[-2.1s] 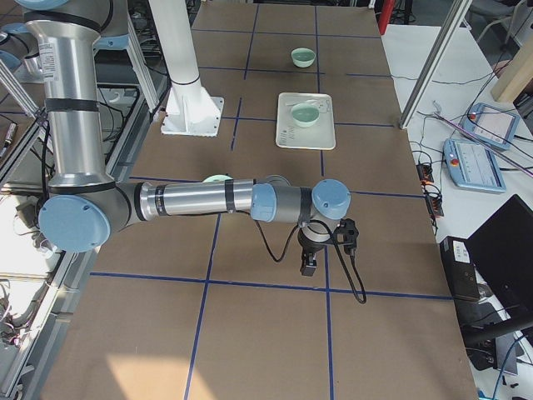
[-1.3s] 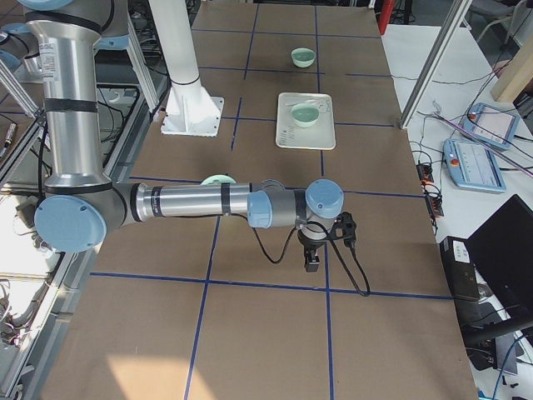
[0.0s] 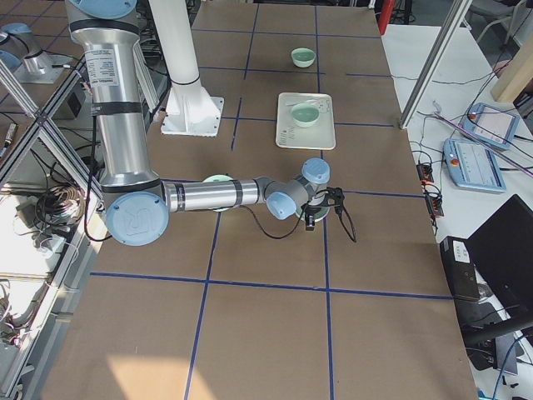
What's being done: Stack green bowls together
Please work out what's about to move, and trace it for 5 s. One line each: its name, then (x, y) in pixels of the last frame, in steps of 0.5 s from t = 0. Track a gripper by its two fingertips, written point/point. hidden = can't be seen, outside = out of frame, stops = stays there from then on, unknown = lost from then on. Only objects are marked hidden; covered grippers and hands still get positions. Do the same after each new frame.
green bowl: (312, 209) (318, 174) (318, 137) (307, 105) (307, 107) (306, 109) (305, 110) (305, 111) (305, 112) (305, 112) hidden
robot's left gripper: outside outside outside outside outside outside outside outside outside/(307, 2) (304, 26)/(303, 33) (301, 42)/(299, 49)
robot's right gripper: (308, 211)/(308, 229) (311, 209)/(311, 210) (314, 142)/(313, 143) (303, 108)/(302, 109) (298, 113)/(298, 114) (298, 115)/(298, 116) (301, 116)/(300, 116) (301, 117)/(300, 118) (306, 108)/(302, 121) (317, 113)/(310, 130) (317, 120)/(310, 138)

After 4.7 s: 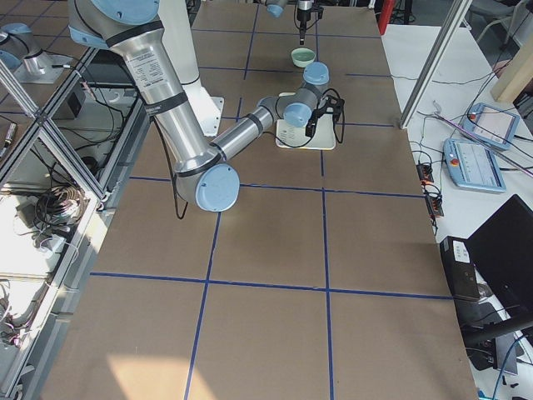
green bowl: (303, 57) (303, 57) (304, 64) (306, 75) (307, 86) (308, 94) (309, 102) (307, 104) (306, 105) stops
robot's left gripper: (302, 37)/(301, 44) (300, 45)/(299, 51) (300, 52)/(300, 53) (307, 55)/(307, 56) (303, 83)/(303, 83) (304, 93)/(304, 93) (304, 97)/(304, 98) stops
robot's right gripper: (317, 118)/(311, 136) (317, 121)/(310, 138) (316, 122)/(310, 140) (317, 122)/(310, 140) (320, 140)/(315, 159) (320, 158)/(317, 178) stops

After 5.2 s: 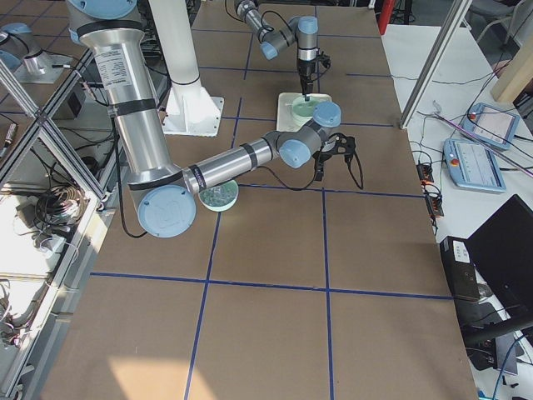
robot's left gripper: (303, 96)/(305, 100) (301, 81)/(303, 88) (310, 43)/(308, 50) (319, 4)/(313, 13) outside outside outside outside outside outside outside
robot's right gripper: (320, 158)/(318, 178) (323, 159)/(320, 180) (332, 181)/(330, 203) (336, 212)/(339, 238) (331, 227)/(335, 254) (323, 234)/(326, 262) (323, 235)/(326, 262) (323, 233)/(326, 261) (321, 235)/(323, 263) (319, 233)/(322, 260) (318, 230)/(321, 257)

